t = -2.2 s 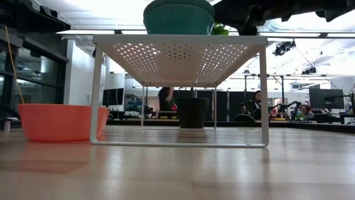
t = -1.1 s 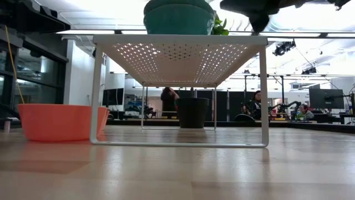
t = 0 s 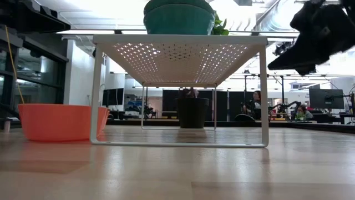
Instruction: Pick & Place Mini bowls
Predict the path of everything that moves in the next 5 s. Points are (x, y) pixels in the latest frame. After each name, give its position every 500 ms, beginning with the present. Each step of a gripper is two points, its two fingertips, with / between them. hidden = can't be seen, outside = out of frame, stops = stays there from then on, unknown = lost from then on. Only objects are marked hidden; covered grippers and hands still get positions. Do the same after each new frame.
robot's left gripper: (75, 22)/(70, 21) (76, 22)/(71, 21) (78, 24)/(74, 24) (79, 21)/(75, 20) (79, 23)/(75, 22) (79, 23)/(75, 22) (79, 22)/(75, 22) (76, 19)/(72, 18) (73, 15)/(68, 12) (43, 31)/(33, 24) (11, 51)/outside
robot's right gripper: (266, 65)/(266, 65) (277, 49)/(277, 49) (274, 47)/(274, 47) (272, 60)/(272, 60) (274, 57)/(274, 57) (280, 47)/(280, 47) (280, 48)/(280, 48) (282, 46)/(282, 46) (278, 48)/(278, 48) stops

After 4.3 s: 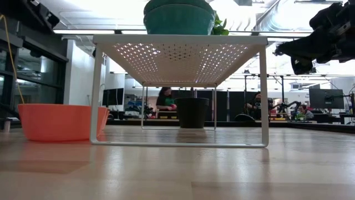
robot's left gripper: (56, 27)/(49, 22) (22, 44)/(11, 38) outside outside outside outside outside outside outside outside outside

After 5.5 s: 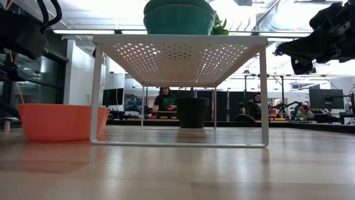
teal bowl: hidden hidden (3, 23) (44, 17) (95, 8) (142, 1) (165, 2) (171, 4) (175, 5) (174, 6) (174, 7)
robot's left gripper: outside outside outside outside outside outside (167, 4)/(167, 4) (174, 3)/(174, 3) (174, 17)/(174, 17) stops

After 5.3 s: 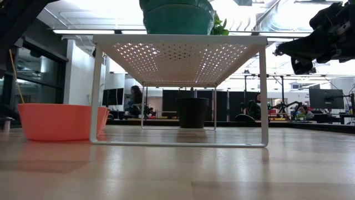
robot's left gripper: (178, 17)/(178, 16) (181, 17)/(181, 16) (178, 16)/(178, 14) (179, 19)/(178, 14) (179, 22)/(177, 13) (176, 27)/(173, 20) (175, 22)/(173, 15) (172, 19)/(169, 15) outside outside outside

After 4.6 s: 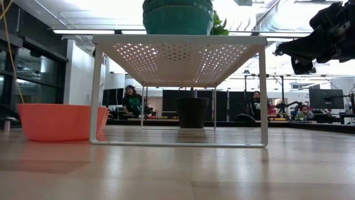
orange bowl: (62, 122) (62, 122) (62, 122) (62, 122) (62, 122) (62, 122) (62, 122) (62, 122) (62, 122) (63, 122) (71, 122)
robot's left gripper: outside outside (168, 2)/(168, 2) (170, 9)/(170, 9) (130, 13)/(130, 13) (64, 35)/(64, 35) (46, 55)/(44, 55) (40, 85)/(10, 83) (49, 107)/(22, 108) (52, 108)/(26, 110) (39, 109)/(38, 109)

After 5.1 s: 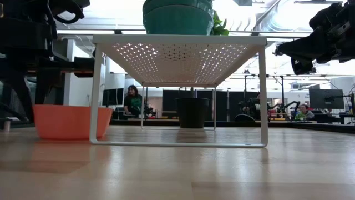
orange bowl: (73, 122) (61, 119) (46, 96) (55, 48) (96, 1) (119, 4) (142, 23) hidden hidden hidden hidden
robot's left gripper: (39, 109)/(38, 109) (30, 109)/(30, 109) (2, 83)/(2, 83) (24, 38)/(24, 38) outside outside (127, 27)/(127, 27) (141, 41)/(141, 41) (148, 47)/(148, 47) (154, 55)/(154, 55) (161, 46)/(161, 46)

